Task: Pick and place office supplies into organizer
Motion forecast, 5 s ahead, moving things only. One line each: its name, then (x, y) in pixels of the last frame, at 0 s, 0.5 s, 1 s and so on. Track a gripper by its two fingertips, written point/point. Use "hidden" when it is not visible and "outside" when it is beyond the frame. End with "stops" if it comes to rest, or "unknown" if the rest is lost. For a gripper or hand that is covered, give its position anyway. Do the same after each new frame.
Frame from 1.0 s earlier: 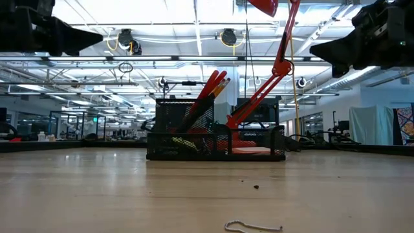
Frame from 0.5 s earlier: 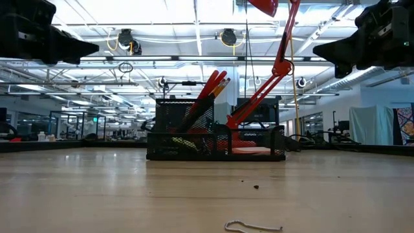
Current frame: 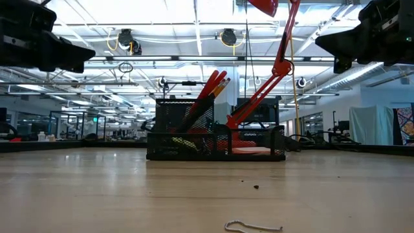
robot's left gripper: (93, 54)/(93, 54) (93, 56)/(93, 56) (94, 57)/(94, 57) (100, 63)/(100, 63) stops

